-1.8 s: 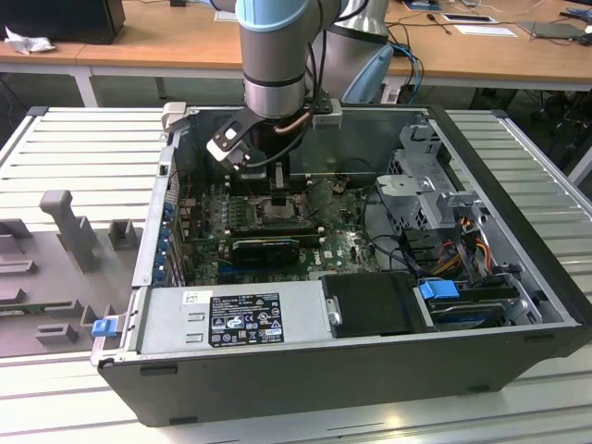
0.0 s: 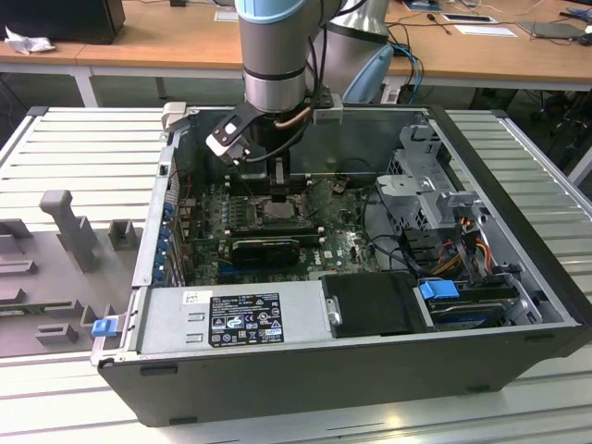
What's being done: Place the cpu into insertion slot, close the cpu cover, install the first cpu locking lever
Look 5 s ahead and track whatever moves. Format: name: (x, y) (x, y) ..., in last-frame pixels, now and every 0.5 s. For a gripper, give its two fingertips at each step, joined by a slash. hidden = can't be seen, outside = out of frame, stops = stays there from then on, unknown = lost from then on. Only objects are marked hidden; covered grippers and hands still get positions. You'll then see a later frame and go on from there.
gripper: (280, 200)/(280, 200) (280, 199)/(280, 198) (280, 198)/(280, 198) (280, 197)/(280, 196) (280, 195)/(280, 194) (280, 193)/(280, 193) (280, 192)/(280, 191) (280, 189)/(280, 189) (280, 187)/(280, 187) stops

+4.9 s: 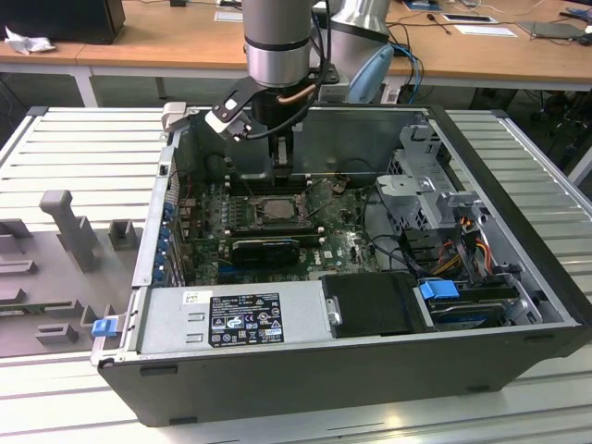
gripper: (283, 184)/(283, 184) (284, 183)/(284, 183) (284, 179)/(284, 179) (284, 175)/(284, 174) (291, 174)/(291, 174) (301, 176)/(301, 175) (303, 178)/(303, 177) (308, 178)/(308, 177) (312, 177)/(312, 177) (315, 177)/(315, 177) (319, 177)/(319, 177)

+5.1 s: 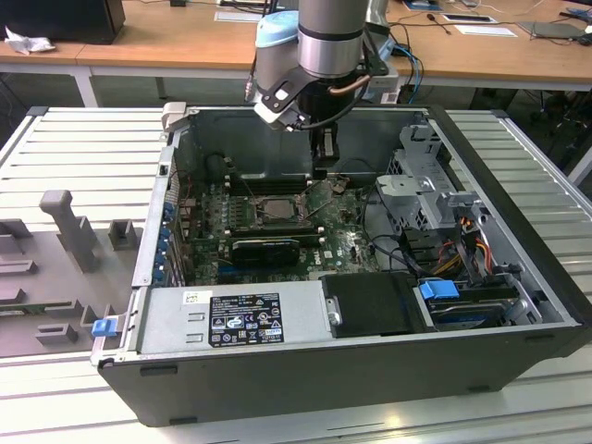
gripper: (320, 177)/(320, 177) (322, 177)/(322, 177) (324, 177)/(324, 177) (327, 178)/(327, 178) (336, 181)/(336, 181) (341, 184)/(341, 183) (342, 188)/(342, 188) (338, 190)/(338, 189) (331, 190)/(331, 189) (328, 190)/(328, 190) (325, 190)/(325, 190)

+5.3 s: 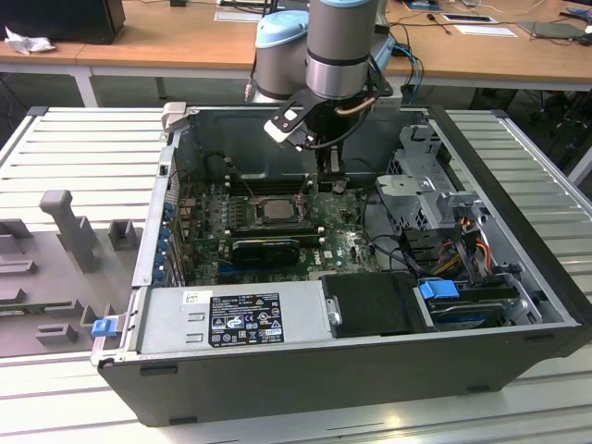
metal CPU socket cover: (305, 195) (304, 195) (303, 195) (302, 195) (301, 195) (299, 195) (290, 201) (280, 207) stops
gripper: (324, 190)/(324, 190) (322, 190)/(322, 190) (320, 190)/(320, 190) (318, 190)/(318, 190) (316, 190)/(316, 190) (314, 190)/(314, 190) (312, 190)/(312, 190) (309, 190)/(309, 190) (308, 190)/(308, 190) stops

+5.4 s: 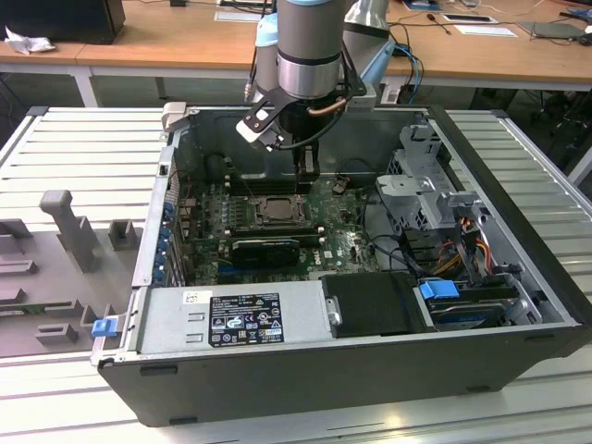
gripper: (303, 190)/(303, 190) (301, 190)/(301, 190) (299, 190)/(299, 190) (297, 191)/(297, 190) (293, 191)/(293, 190) (288, 192)/(288, 191) (283, 192)/(283, 192) (280, 192)/(280, 192) (279, 187)/(279, 187) (279, 177)/(279, 177) (280, 172)/(280, 172)

